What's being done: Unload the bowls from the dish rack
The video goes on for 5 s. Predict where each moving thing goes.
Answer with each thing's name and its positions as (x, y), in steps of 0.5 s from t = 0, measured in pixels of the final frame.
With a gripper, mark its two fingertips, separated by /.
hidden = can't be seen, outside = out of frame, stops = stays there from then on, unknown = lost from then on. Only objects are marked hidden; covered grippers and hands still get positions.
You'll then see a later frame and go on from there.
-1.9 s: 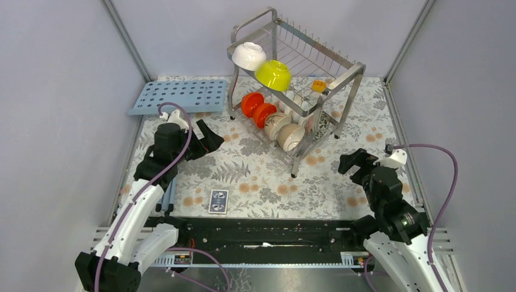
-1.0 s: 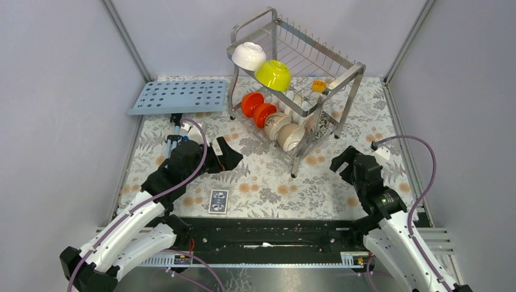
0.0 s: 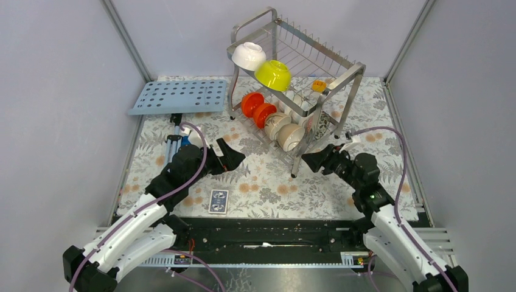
lime green bowl: (273, 76) (273, 76) (273, 76) (268, 77) (268, 77) (267, 77) (267, 77) (270, 80) (282, 90) (294, 97) (296, 98)
white bowl: (249, 56) (249, 56) (249, 56) (246, 56) (245, 57) (245, 57) (245, 57) (247, 59) (257, 69) (266, 76) (268, 77)
metal dish rack: (296, 90) (296, 90) (296, 90) (293, 92) (293, 92) (293, 93) (293, 93) (295, 95) (305, 102) (314, 108) (315, 109)
robot's left gripper: (227, 159)/(244, 155) (224, 160)/(242, 156) (223, 161)/(241, 157) (223, 161)/(241, 157) (223, 161)/(241, 157) (228, 156)/(247, 152) (225, 155)/(243, 152) (224, 158)/(243, 155) (232, 160)/(251, 159) (249, 161)/(268, 165) (243, 139)/(262, 140)
robot's right gripper: (302, 155)/(311, 155) (295, 155)/(303, 155) (292, 154)/(298, 154) (286, 157)/(290, 157) (293, 161)/(308, 161) (301, 162)/(318, 160) (285, 156)/(296, 156) (292, 154)/(295, 154) (309, 164)/(311, 164) (320, 172)/(323, 172) (324, 168)/(341, 169)

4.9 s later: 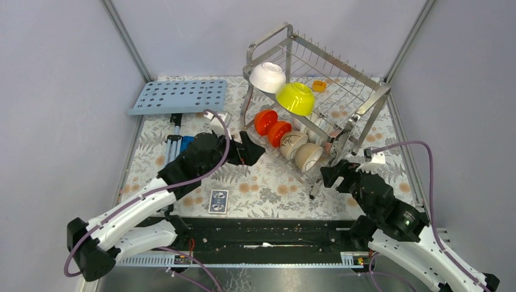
lime green bowl: (296, 98) (296, 98) (296, 98) (296, 98) (296, 98) (296, 98) (296, 98) (297, 97) (300, 83) (301, 72) (255, 84)
robot's left gripper: (245, 145)/(264, 148) (247, 117)/(255, 112) (278, 109)/(275, 99) (283, 106)/(277, 97) (287, 103)/(282, 96) (290, 102)/(286, 97) (291, 100)/(289, 97) (292, 97)/(292, 97) (295, 84)/(295, 84) (295, 72)/(295, 72) (258, 93)/(258, 93)

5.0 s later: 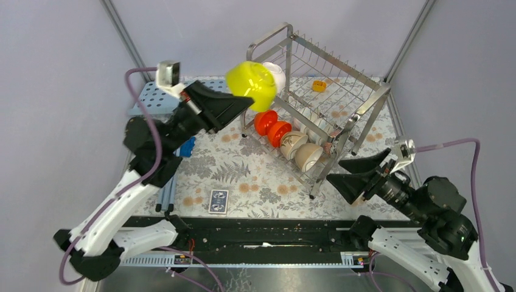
lime green bowl: (252, 85) (240, 129) (243, 150) (246, 166) (255, 184) (258, 196) (258, 202) (258, 204) (257, 205) (260, 205) (267, 197)
robot's left gripper: (254, 96)/(254, 96) (247, 138)/(247, 138) (239, 163)/(239, 163) (247, 184)/(247, 184) (252, 203)/(252, 203) (248, 205)/(248, 205) (247, 206)/(247, 206) (246, 210)/(246, 210) (245, 211)/(245, 211) (254, 205)/(243, 217) (257, 192)/(254, 214)
robot's right gripper: (326, 173)/(338, 160) (295, 141)/(307, 123) (267, 129)/(284, 116) (272, 145)/(293, 135) (276, 165)/(296, 154) (269, 185)/(285, 174) (264, 191)/(278, 183) (263, 194)/(272, 189) (267, 196)/(272, 192) (272, 196)/(272, 196) (281, 188)/(281, 188)

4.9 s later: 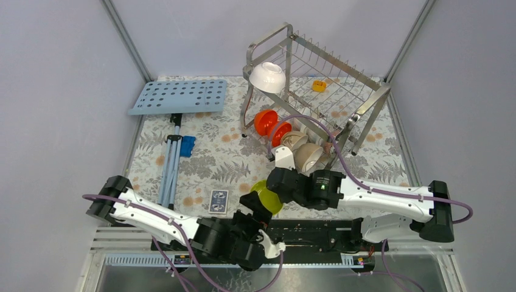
lime green bowl: (266, 198) (274, 196) (271, 196) (268, 195) (267, 196) (266, 195) (265, 194) (264, 193) (259, 188) (224, 155) (217, 149)
robot's left gripper: (256, 193)/(251, 214) (253, 182)/(271, 207) (232, 168)/(256, 168) (235, 183)/(257, 176) (238, 187)/(258, 182) (247, 193)/(259, 192) (254, 193)/(255, 193) (253, 193)/(253, 193) (247, 187)/(248, 187) (210, 160)/(211, 160) (206, 157)/(207, 157)
robot's right gripper: (280, 189)/(280, 189) (289, 187)/(289, 187) (286, 187)/(286, 187) (282, 188)/(282, 188) (283, 190)/(283, 190) (282, 188)/(282, 188) (281, 189)/(281, 189) (275, 191)/(281, 190) (264, 192)/(285, 184) (277, 203)/(291, 189) (274, 211)/(287, 197)

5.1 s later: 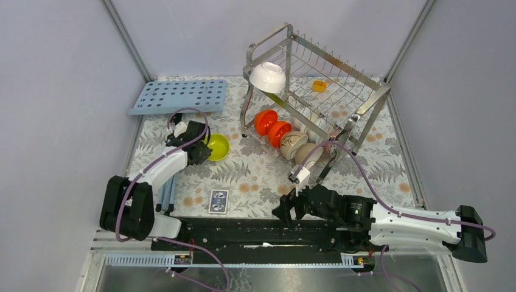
lime green bowl: (215, 148) (210, 141) (210, 136) stops
robot's left gripper: (205, 156)/(206, 156) (202, 152)/(203, 152) (203, 147)/(203, 147) (202, 148)/(205, 144) (197, 146)/(210, 130) (216, 109)/(232, 104) (243, 95)/(248, 90) (255, 96)/(252, 90) (260, 94)/(255, 87) (261, 89)/(254, 85) (263, 87)/(257, 82)

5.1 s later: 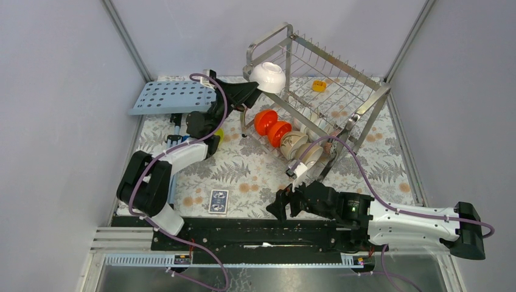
white bowl: (268, 77) (268, 77) (267, 77) (267, 73) (267, 61) (248, 67) (211, 108) (216, 149) (230, 169) (245, 191) (262, 215)
robot's left gripper: (263, 85)/(257, 81) (266, 83)/(261, 80) (268, 81)/(265, 79) (268, 75)/(268, 75) (269, 60)/(268, 60) (247, 72)/(246, 72) (228, 120)/(228, 120) (227, 157)/(227, 157) (247, 189)/(248, 189) (250, 214)/(250, 214) (259, 233)/(259, 233)
robot's right gripper: (267, 208)/(280, 195) (267, 208)/(281, 195) (268, 208)/(281, 196) (269, 210)/(282, 198) (270, 210)/(283, 198) (275, 207)/(289, 195) (282, 198)/(297, 185) (281, 197)/(298, 188) (283, 196)/(303, 191) (285, 196)/(305, 192) (285, 189)/(306, 185)

